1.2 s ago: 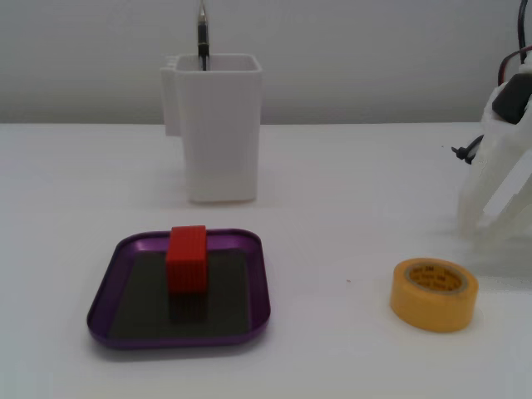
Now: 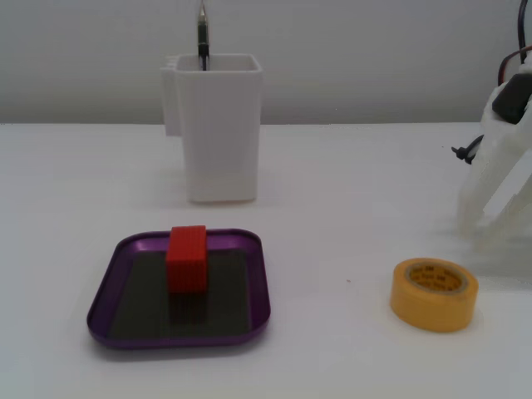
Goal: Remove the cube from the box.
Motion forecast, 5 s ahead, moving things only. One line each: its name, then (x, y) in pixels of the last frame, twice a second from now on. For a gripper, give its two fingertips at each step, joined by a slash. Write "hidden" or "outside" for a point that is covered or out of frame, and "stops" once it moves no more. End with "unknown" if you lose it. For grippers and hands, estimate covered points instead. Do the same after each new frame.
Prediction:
red block: (187, 259) (187, 259) (187, 259) (187, 259) (187, 259) (187, 259) (186, 259) (185, 259) (235, 204) (285, 149) (345, 168)
white robot gripper: (465, 236)/(480, 248) (465, 236)/(480, 248) (465, 236)/(480, 248) (460, 234)/(474, 246) (418, 99)/(440, 133) (251, 77)/(322, 123) (148, 168)/(242, 202) (134, 246)/(219, 262) (192, 201)/(267, 203) (250, 155)/(316, 145) (314, 176)/(370, 163)

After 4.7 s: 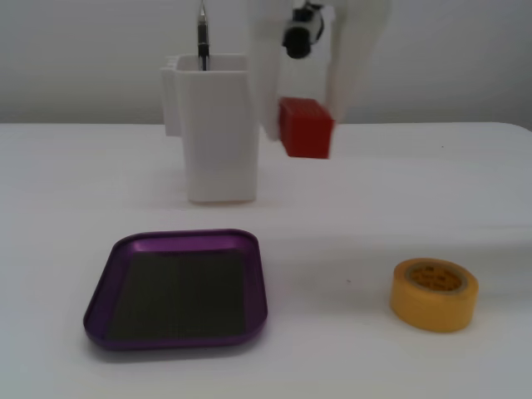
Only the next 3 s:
red block: (305, 127) (371, 195) (404, 234) (390, 233) (379, 232) stops
white robot gripper: (274, 137)/(336, 121) (341, 203)/(393, 191) (375, 241)/(421, 231) (366, 192)/(416, 198) (369, 74)/(428, 118) (396, 156)/(453, 191) (410, 195)/(462, 226)

